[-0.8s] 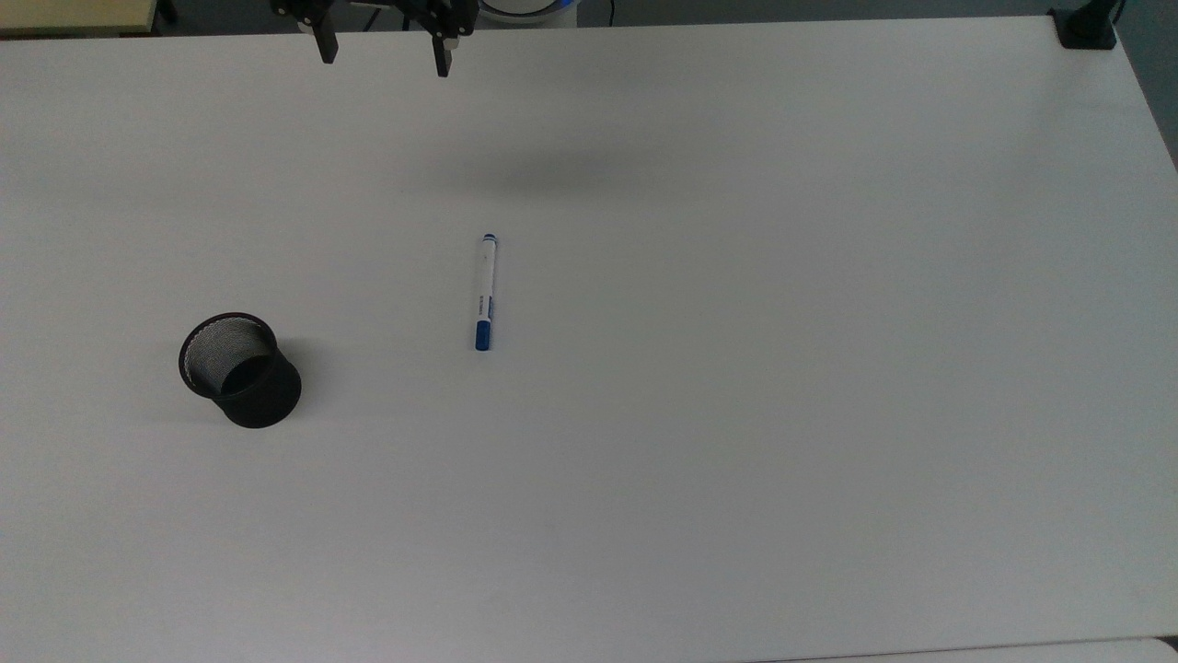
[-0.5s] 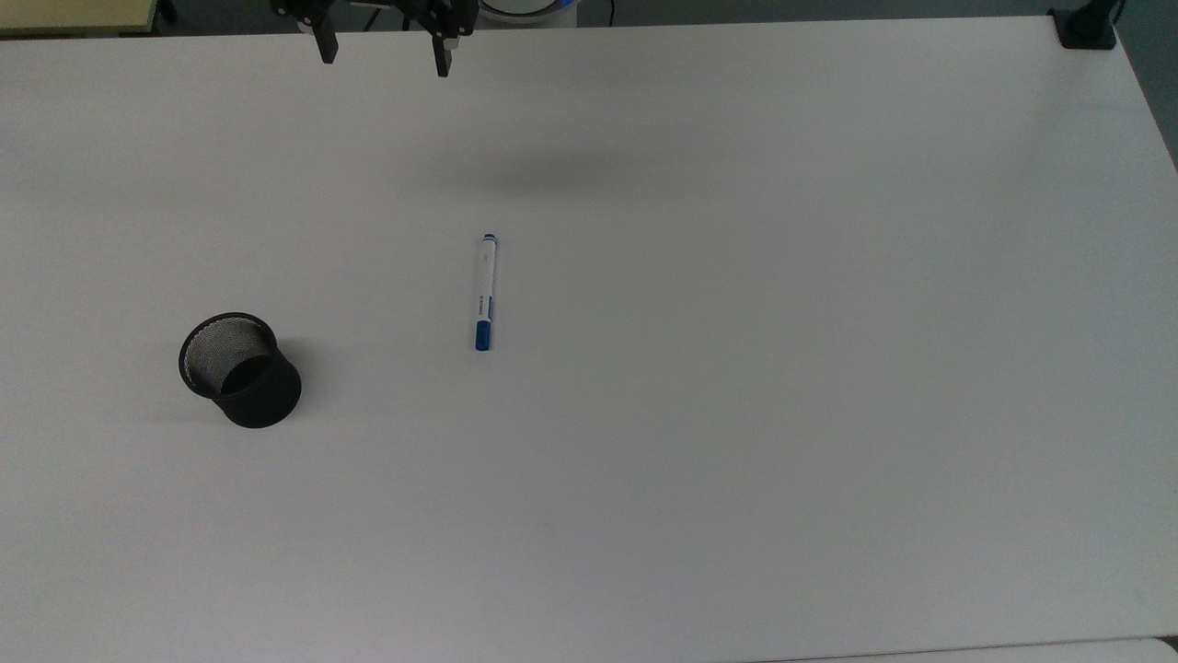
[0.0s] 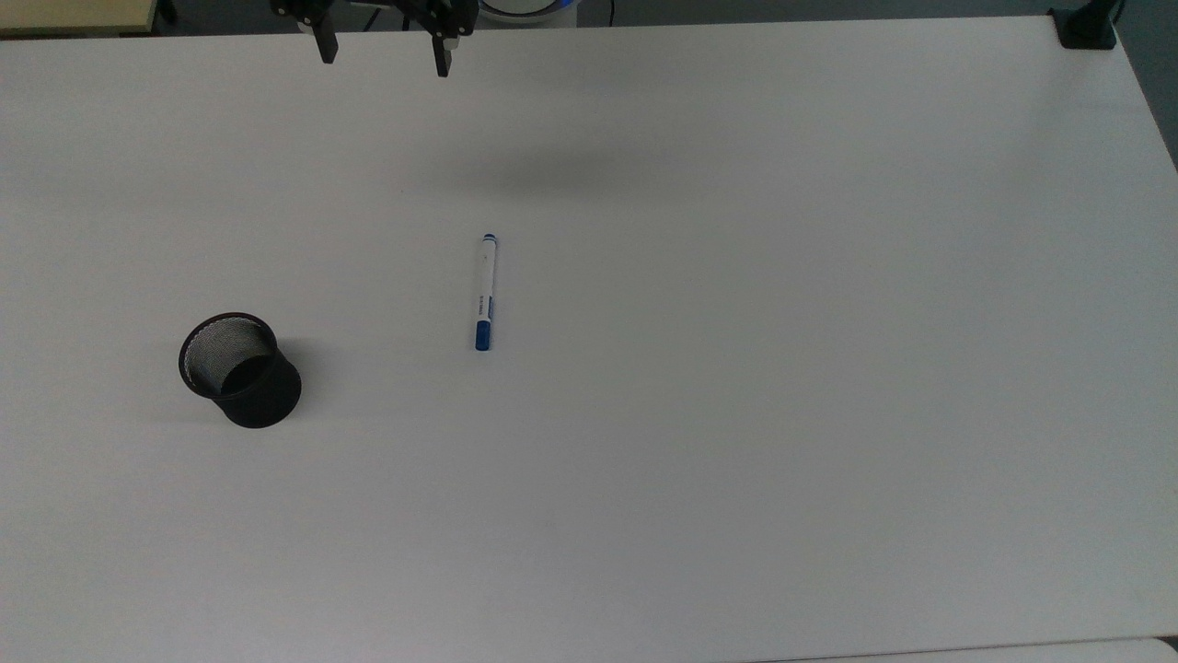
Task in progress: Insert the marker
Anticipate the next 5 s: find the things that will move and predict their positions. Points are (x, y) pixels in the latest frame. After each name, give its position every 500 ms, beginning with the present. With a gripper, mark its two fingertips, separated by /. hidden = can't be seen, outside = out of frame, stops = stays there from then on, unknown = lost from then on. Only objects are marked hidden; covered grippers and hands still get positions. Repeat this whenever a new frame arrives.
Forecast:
white marker with blue cap: (486, 293) (486, 293) (486, 293) (486, 293) (486, 293) (470, 292) (372, 275) (235, 288) (170, 340) (179, 367) (207, 372)
gripper: (334, 57)/(438, 69) (318, 76)/(422, 76) (329, 184)/(423, 182) (404, 274)/(488, 279) (446, 323)/(499, 328) (471, 335)/(484, 337) (367, 306)/(383, 309) (191, 310)/(208, 315) (123, 357)/(140, 363) (130, 390)/(147, 395) (166, 391)/(183, 396)

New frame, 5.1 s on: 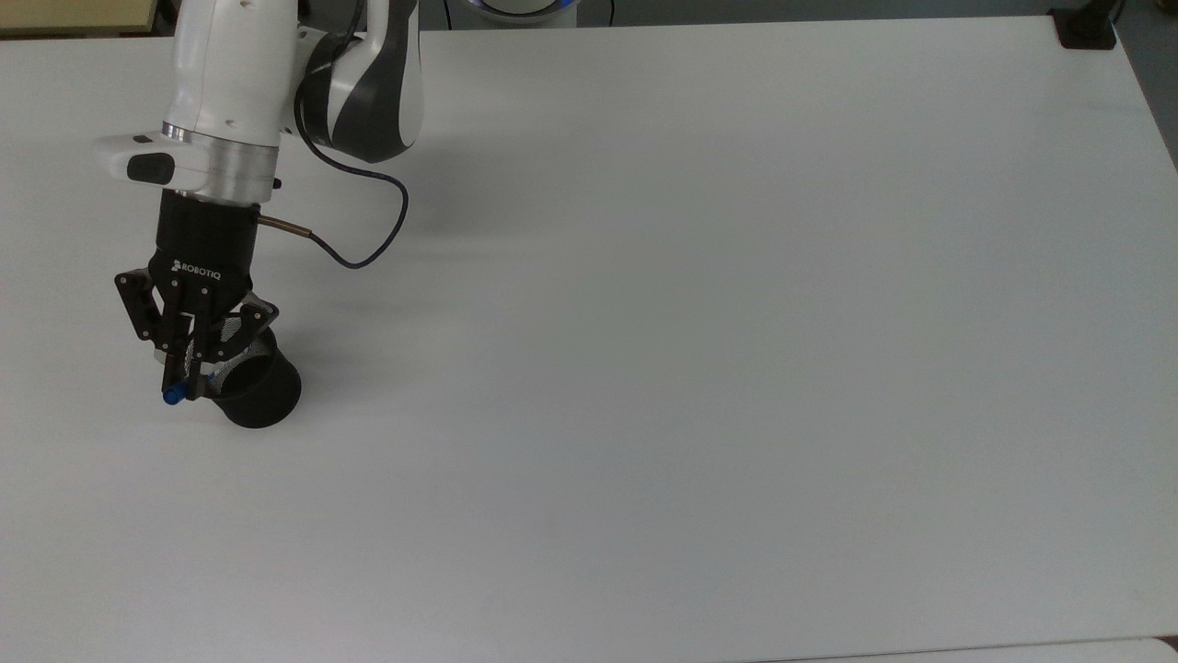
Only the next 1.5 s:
gripper: (172, 390)/(192, 396) (123, 351)/(216, 378) (175, 204)/(278, 234) (307, 68)/(406, 94)

